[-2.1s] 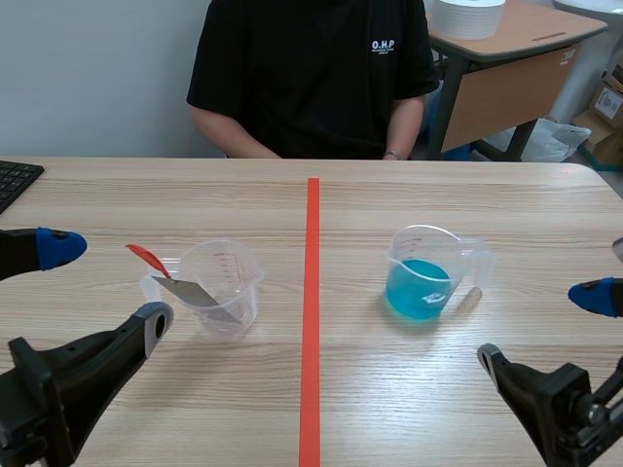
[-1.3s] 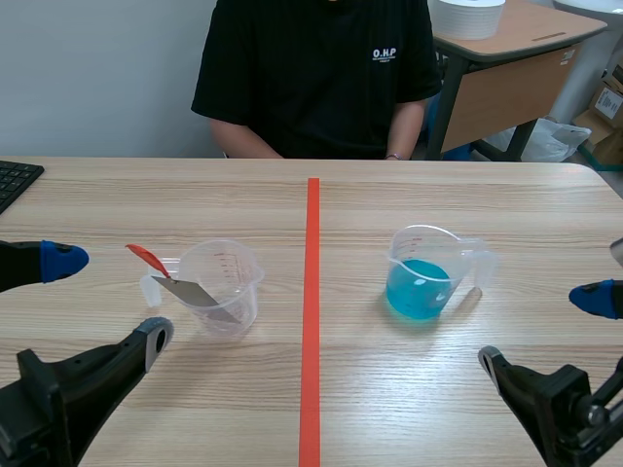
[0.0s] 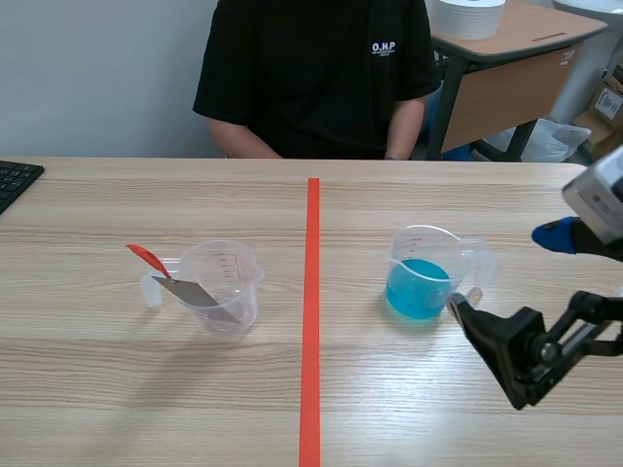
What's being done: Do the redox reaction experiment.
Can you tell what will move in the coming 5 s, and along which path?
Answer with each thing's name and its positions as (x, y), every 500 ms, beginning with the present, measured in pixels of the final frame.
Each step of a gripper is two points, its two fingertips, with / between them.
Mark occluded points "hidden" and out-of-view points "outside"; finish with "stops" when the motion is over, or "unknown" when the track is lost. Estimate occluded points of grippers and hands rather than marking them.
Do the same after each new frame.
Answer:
metal plate with red clip: (187, 288) (187, 288) (187, 288) (187, 288) (187, 288) (190, 285) (197, 277) (200, 262) (220, 226) (255, 178) (290, 130)
robot's right gripper: (459, 304)/(537, 244) (326, 285)/(391, 200) (200, 305)/(258, 191) (123, 323)/(183, 214) (126, 293)/(186, 195) (134, 266)/(193, 177) (160, 235)/(179, 206) (169, 213)/(170, 210) (140, 185)/(141, 182) (151, 94)/(154, 91) (248, 40)/(251, 38)

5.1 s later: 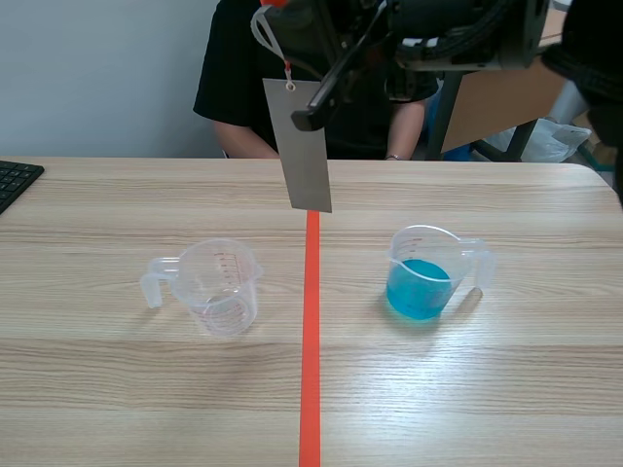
metal plate with red clip: (297, 121) (375, 131) (428, 145) (446, 154) (457, 156) (464, 156) (464, 156) stops
robot's left gripper: outside outside outside outside outside outside outside outside outside (135, 228)/(135, 228) (303, 227)/(303, 227)
robot's right gripper: (266, 28)/(268, 26) (367, 34)/(369, 32) (428, 59)/(429, 56) (441, 60)/(442, 57) (466, 68)/(467, 66) (470, 70)/(471, 68) (470, 70)/(471, 68) (471, 70)/(472, 68) (471, 70)/(472, 68) (470, 65)/(471, 62) (470, 64)/(471, 61)

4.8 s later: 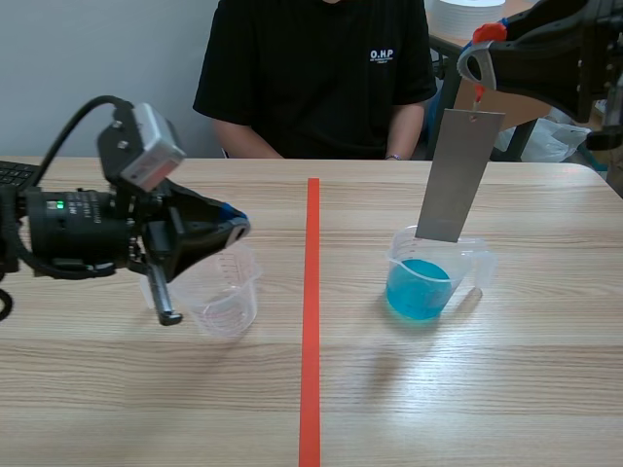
metal plate with red clip: (461, 152) (461, 152) (461, 152) (461, 152) (461, 152) (461, 152) (462, 151) (462, 150) (459, 155) (457, 161) (456, 183)
robot's left gripper: (245, 221)/(245, 221) (319, 245)/(319, 245) (361, 233)/(361, 233) (391, 232)/(391, 232) (389, 229)/(389, 229) (392, 222)/(392, 222) (391, 223)/(391, 223) (363, 237)/(363, 237) (177, 268)/(177, 268) outside outside
robot's right gripper: (470, 65)/(471, 62) (470, 64)/(471, 62) (470, 64)/(471, 62) (470, 64)/(471, 61) (470, 63)/(471, 61) (470, 63)/(471, 61) (471, 63)/(472, 60) (472, 61)/(473, 58) (472, 61)/(473, 58) (464, 79)/(465, 77) (457, 109)/(459, 108)

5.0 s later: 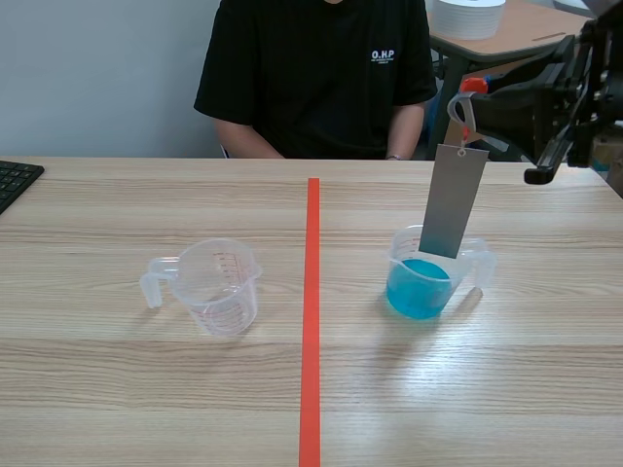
metal plate with red clip: (456, 183) (447, 227) (444, 231) (441, 235) (440, 236) (440, 235) (442, 224) (444, 184) (451, 148) (460, 115) (463, 118)
robot's right gripper: (457, 109)/(459, 108) (452, 159)/(454, 158) (449, 172)/(450, 170) (449, 172)/(450, 170) (449, 172)/(450, 170) (449, 172)/(450, 170) (451, 145)/(453, 144) (455, 107)/(456, 105) (478, 45)/(479, 43) (483, 10)/(484, 8) (483, 11)/(484, 9)

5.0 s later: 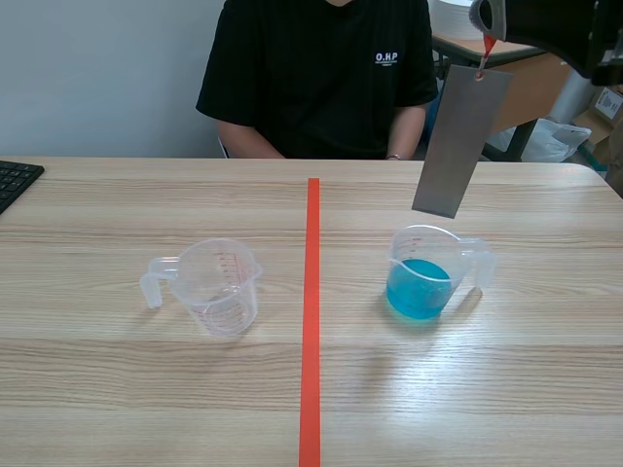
robot's left gripper: outside (18, 335)/(18, 335) (178, 290)/(178, 290) (316, 234)/(316, 234) (340, 225)/(340, 225) (397, 220)/(397, 220) (395, 202)/(395, 202) (383, 215)/(383, 215) (384, 215)/(384, 215) (383, 215)/(383, 215) (266, 221)/(266, 221)

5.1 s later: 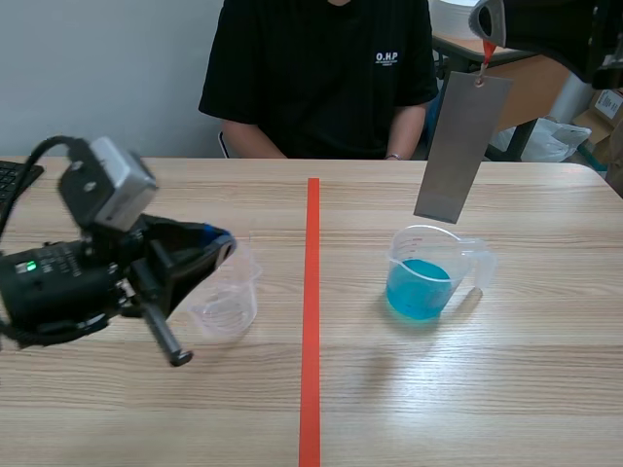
metal plate with red clip: (465, 124) (468, 138) (471, 154) (466, 185) (447, 220) (436, 233) (435, 227) (433, 213) (431, 200) (435, 180) (454, 143)
robot's left gripper: (226, 236)/(226, 236) outside outside outside outside outside stops
robot's right gripper: (482, 19)/(483, 17) (480, 37)/(481, 36) (483, 62)/(484, 61) (472, 111)/(474, 109) (446, 164)/(447, 163) (440, 166)/(441, 165) (440, 166)/(441, 165) (440, 166)/(441, 165) (427, 137)/(428, 136) (437, 103)/(438, 101) (467, 44)/(468, 42)

